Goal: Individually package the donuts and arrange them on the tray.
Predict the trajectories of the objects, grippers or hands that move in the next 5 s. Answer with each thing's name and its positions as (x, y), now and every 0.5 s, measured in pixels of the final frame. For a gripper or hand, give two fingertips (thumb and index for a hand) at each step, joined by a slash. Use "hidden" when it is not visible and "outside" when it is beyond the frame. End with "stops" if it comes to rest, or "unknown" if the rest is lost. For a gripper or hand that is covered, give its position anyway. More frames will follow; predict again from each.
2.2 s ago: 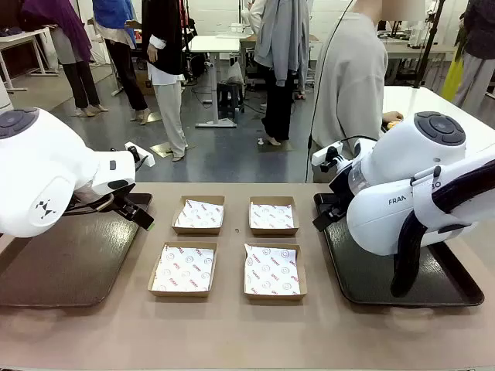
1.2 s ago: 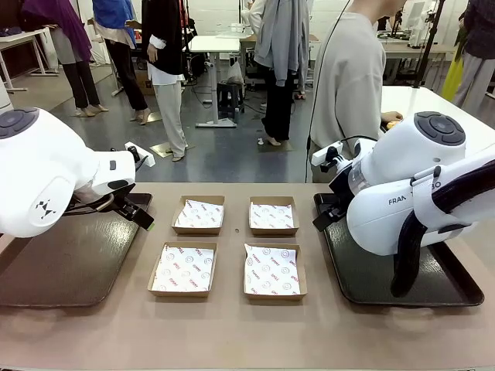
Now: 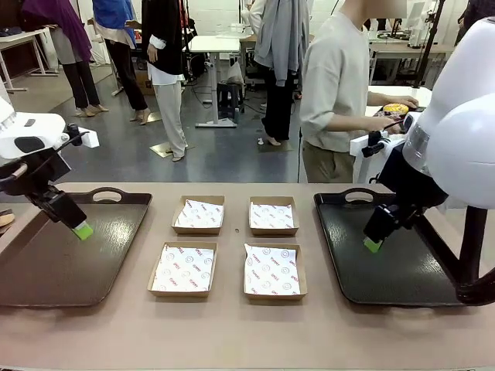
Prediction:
small black serving tray: (399, 120) (372, 126) (325, 123) (275, 123) (246, 135) (233, 145) (222, 150) (217, 155) (221, 151) (230, 149) (240, 148)
yellow frosted donut: (395, 110) (370, 116) (331, 114) (293, 115) (272, 127) (261, 135) (249, 139) (242, 142) (244, 137) (253, 135) (262, 135)
red glazed donut: (403, 125) (362, 127) (308, 121) (255, 117) (224, 128) (209, 140) (197, 148) (191, 154) (195, 150) (205, 148) (216, 146)
purple drizzled donut: (385, 117) (346, 118) (299, 112) (260, 110) (237, 119) (222, 128) (205, 133) (197, 139) (199, 135) (209, 133) (219, 132)
chocolate sprinkled donut: hidden (376, 126) (341, 122) (288, 124) (258, 137) (249, 148) (243, 153) (238, 158) (242, 153) (251, 151) (261, 150)
hand on the left: (399, 124)/(397, 131) (340, 125)/(334, 130) (283, 116)/(277, 121) (237, 111)/(231, 114) (209, 121)/(204, 122) (190, 132)/(184, 134) (172, 139)/(165, 143) (163, 146)/(157, 150) (167, 142)/(160, 147) (177, 140)/(171, 144) (189, 139)/(183, 143)
hand on the right: (414, 107)/(418, 104) (395, 117)/(403, 116) (356, 120)/(365, 121) (315, 125)/(322, 128) (293, 139)/(298, 143) (287, 147)/(294, 152) (279, 149)/(287, 154) (273, 151)/(282, 156) (277, 146)/(284, 151) (285, 144)/(293, 149) (294, 144)/(302, 149)
robot's left gripper: (85, 236)/(62, 220) (96, 231)/(74, 220) (64, 177)/(65, 201) (20, 169)/(35, 208) outside/(7, 206) (1, 168)/(10, 208) stops
robot's right gripper: (404, 227)/(371, 247) (392, 225)/(360, 238) (433, 193)/(421, 167) outside outside outside stops

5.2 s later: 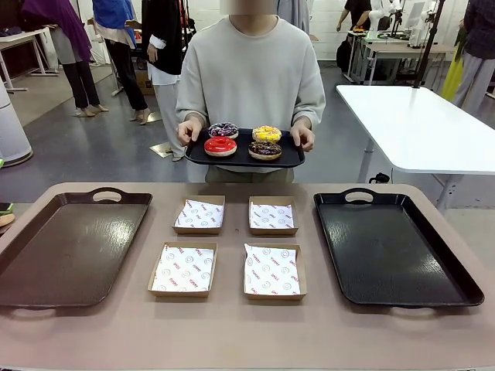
chocolate sprinkled donut: (265, 150) (265, 147) (265, 145) (263, 143) (264, 141) stops
robot's right gripper: outside (458, 181)/(453, 140) (352, 171)/(324, 147) (329, 199)/(296, 189) (322, 209)/(289, 205) (323, 210)/(289, 206) (323, 209)/(289, 205) (308, 209)/(277, 208) (308, 209)/(278, 208) (303, 214)/(288, 214) (297, 216)/(296, 216)

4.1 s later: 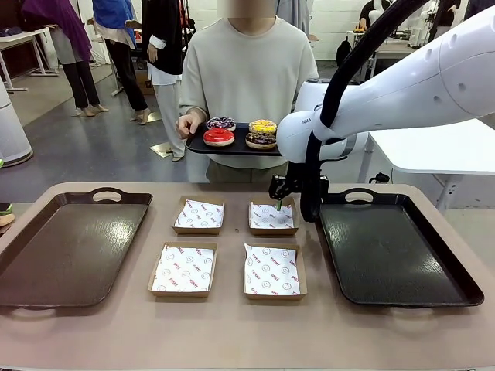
small black serving tray: (243, 139) (243, 139) (242, 139) (242, 139) (241, 139) (241, 140) (242, 147) (241, 148) (243, 149) stops
yellow frosted donut: (263, 128) (262, 128) (262, 128) (262, 128) (262, 127) (260, 126) (261, 133) (259, 133) (255, 114) (263, 139) (274, 158)
red glazed donut: (219, 137) (219, 137) (218, 137) (218, 138) (217, 138) (216, 140) (218, 150) (217, 151) (218, 151) stops
purple drizzled donut: (221, 124) (220, 124) (220, 124) (220, 124) (220, 124) (219, 124) (220, 134) (219, 135) stops
chocolate sprinkled donut: (261, 140) (260, 140) (260, 140) (261, 141) (259, 141) (258, 142) (259, 150) (259, 150) (261, 150) hidden hidden
paper-lined cardboard box: (273, 216) (273, 216) (273, 216) (275, 217) (275, 213) (278, 180) (277, 162) stops
hand on the left: (192, 132)/(186, 134) (191, 132)/(186, 134) (191, 132)/(186, 134) (192, 132)/(186, 134) (191, 132)/(186, 134) (190, 132)/(184, 135) (221, 117)/(226, 112) (249, 130)/(266, 129) (244, 117)/(270, 109) (248, 142)/(276, 136) (250, 154)/(270, 153)
robot's right gripper: (309, 209)/(279, 209) (300, 215)/(292, 215) (297, 216)/(295, 216) (296, 216)/(296, 216) (298, 211)/(297, 211) (305, 175)/(304, 175) (303, 152)/(302, 152) stops

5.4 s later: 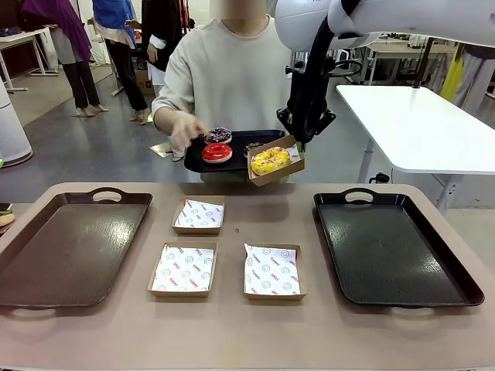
small black serving tray: (241, 150) (231, 148) (230, 145) (235, 142) (240, 140) (243, 138) (244, 137) (245, 136) stops
yellow frosted donut: (271, 161) (281, 160) (324, 159) (343, 171) (362, 184) (374, 192) (374, 192) (374, 192) (374, 195) (374, 202) (370, 210)
red glazed donut: (217, 153) (207, 150) (205, 145) (210, 142) (216, 139) (219, 136) (221, 135) stops
purple drizzled donut: (217, 137) (210, 135) (208, 132) (213, 129) (219, 125) (223, 123) stops
chocolate sprinkled donut: (258, 151) (248, 149) (248, 146) (253, 143) (258, 141) (262, 139) (263, 138) stops
paper-lined cardboard box: (276, 161) (286, 160) (332, 157) (351, 170) (370, 183) (382, 190) (382, 190) (382, 190) (382, 193) (381, 200) (377, 209)
hand on the left: (206, 133)/(192, 142) (182, 143)/(175, 151) (180, 141)/(173, 145) (185, 137)/(179, 141) (191, 134)/(184, 137) (194, 131)/(188, 135) (195, 130)/(189, 134) stops
hand on the right: outside (280, 139)/(287, 144) (280, 140)/(286, 146) (287, 139)/(292, 144) (293, 138)/(297, 141) (297, 136)/(300, 139) (298, 135)/(302, 138) (299, 134)/(303, 137) stops
robot's left gripper: (0, 169)/(9, 209) (4, 168)/(12, 208) (77, 145)/(64, 176) (135, 151)/(108, 167) (160, 177)/(129, 181) (176, 201)/(145, 201) (185, 208)/(154, 207) (186, 208)/(155, 207) (186, 209)/(155, 208) (193, 213)/(162, 213) (196, 215)/(165, 214)
robot's right gripper: (301, 150)/(301, 150) (304, 150)/(303, 150) (372, 147)/(372, 147) (411, 170)/(411, 170) (408, 186)/(408, 186) (408, 184)/(408, 184) (408, 184)/(408, 184) (408, 184)/(408, 184) (408, 186)/(408, 186) (407, 197)/(407, 197) (403, 205)/(402, 205)

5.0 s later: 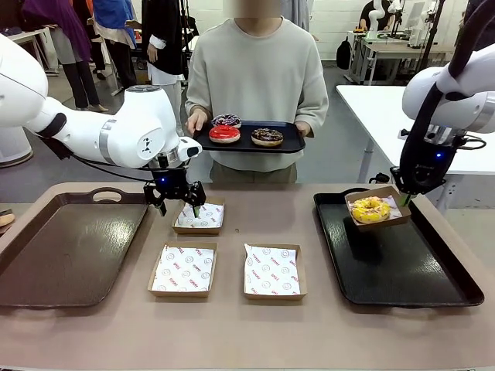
red glazed donut: (224, 134) (225, 134) (225, 134) (226, 134) (226, 133) (225, 134) (225, 132) (225, 133) (226, 135) (226, 136) (233, 112)
paper-lined cardboard box: (199, 215) (199, 215) (199, 215) (199, 215) (199, 215) (197, 215) (197, 214) (197, 191) (199, 161) (208, 151) (208, 151)
hand on the left: (198, 129)/(192, 133) (198, 129)/(192, 133) (199, 128)/(193, 133) (199, 128)/(193, 133) (200, 128)/(193, 132) (201, 128)/(193, 132) (202, 127)/(192, 131) (200, 125)/(191, 134) (210, 121)/(225, 112) (221, 132)/(241, 140) (220, 112)/(250, 112)
robot's left gripper: (196, 215)/(165, 214) (195, 216)/(164, 215) (193, 214)/(163, 214) (192, 213)/(162, 213) (187, 216)/(167, 216) (180, 217)/(175, 217) (178, 215)/(177, 215) (177, 193)/(177, 193) (176, 158)/(175, 158) (185, 146)/(184, 146) (185, 146)/(185, 146)
robot's right gripper: (403, 205)/(402, 205) (397, 206)/(397, 206) (395, 208)/(395, 208) (395, 208)/(395, 208) (398, 209)/(388, 207) (408, 209)/(382, 203) (410, 205)/(379, 197) (425, 179)/(401, 156) outside outside outside

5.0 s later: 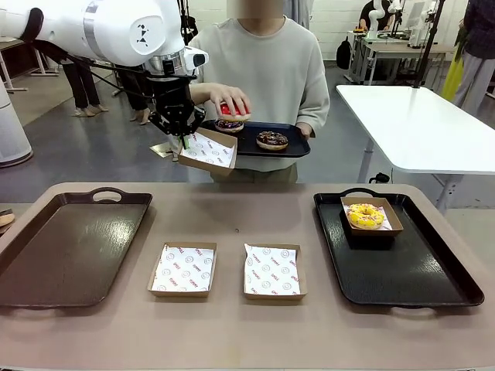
small black serving tray: (252, 138) (254, 140) (256, 140) (249, 141) (243, 143) (240, 141) (245, 137) (250, 136) stops
red glazed donut: (233, 112) (218, 137) (212, 154) (213, 155) (213, 155) (213, 155) (213, 155) (183, 137) (129, 143) (107, 170) (102, 184)
purple drizzled donut: (229, 124) (230, 125) (231, 126) (226, 128) (220, 129) (217, 127) (222, 123) (227, 122) stops
chocolate sprinkled donut: (272, 141) (274, 142) (275, 142) (269, 142) (263, 144) (260, 143) (265, 139) (269, 137) stops
paper-lined cardboard box: (208, 151) (208, 153) (208, 154) (208, 154) (208, 154) (208, 154) (208, 154) (176, 135) (122, 139) (101, 165) (95, 179)
hand on the left: (220, 112)/(250, 112) (205, 135)/(238, 139) (208, 138)/(233, 136) (203, 132)/(208, 133) (193, 132)/(187, 137) (191, 131)/(186, 136) (196, 128)/(190, 133) (202, 122)/(194, 130) (199, 126)/(193, 132) stops
hand on the right: (305, 137)/(308, 140) (306, 136)/(309, 140) (307, 136)/(310, 140) (301, 136)/(304, 140) (295, 137)/(299, 141) (292, 136)/(296, 140) (298, 133)/(301, 137) (302, 132)/(306, 136) stops
robot's left gripper: (185, 146)/(185, 146) (185, 146)/(184, 146) (185, 146)/(184, 146) (185, 146)/(184, 146) (185, 146)/(184, 146) (185, 146)/(184, 146) (185, 146)/(184, 146) (158, 127)/(158, 127) (99, 132)/(98, 132) (78, 161)/(77, 161) (73, 175)/(72, 175)
robot's right gripper: outside outside outside outside outside outside outside (478, 196)/(473, 160) (408, 200)/(384, 174) (354, 227)/(323, 214) (346, 234)/(314, 224)

